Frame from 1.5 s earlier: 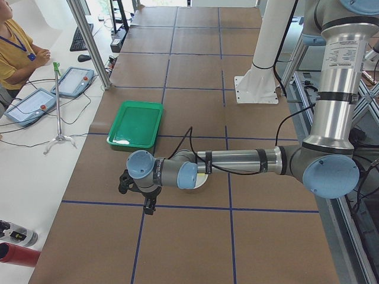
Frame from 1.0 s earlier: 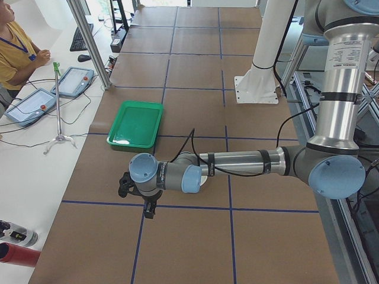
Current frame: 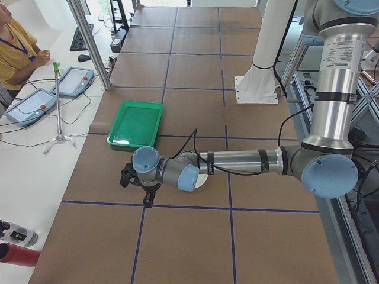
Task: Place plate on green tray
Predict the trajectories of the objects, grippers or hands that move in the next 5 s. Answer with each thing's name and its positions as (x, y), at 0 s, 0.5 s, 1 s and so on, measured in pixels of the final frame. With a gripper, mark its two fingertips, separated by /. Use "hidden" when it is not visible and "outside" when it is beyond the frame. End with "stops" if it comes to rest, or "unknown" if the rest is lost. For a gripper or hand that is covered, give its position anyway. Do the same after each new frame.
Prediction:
white plate with yellow utensil: (191, 173) (191, 173) (191, 173) (191, 173) (191, 173) (191, 173) (191, 173) (191, 173) (191, 173) (191, 173) (176, 162)
black robot gripper: (147, 208)/(149, 204) (155, 203)/(157, 199) (163, 198)/(165, 195) (170, 195)/(173, 191) (173, 195)/(176, 191) (175, 195)/(178, 192) (177, 196)/(179, 192) (178, 196)/(180, 192) (178, 196)/(181, 191) (179, 195)/(181, 191) (164, 184)/(167, 180)

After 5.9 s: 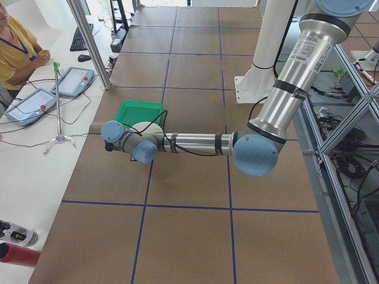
white plate with yellow utensil: (146, 136) (136, 129) (137, 126) (139, 124) stops
black robot gripper: (133, 160)/(135, 157) (124, 149)/(125, 146) (125, 145)/(127, 142) (128, 141)/(130, 138) (133, 147)/(135, 144) (141, 167)/(143, 163) (148, 187)/(151, 183) (165, 201)/(166, 197) (177, 209)/(178, 205) (181, 215)/(182, 211) (184, 221)/(186, 217)

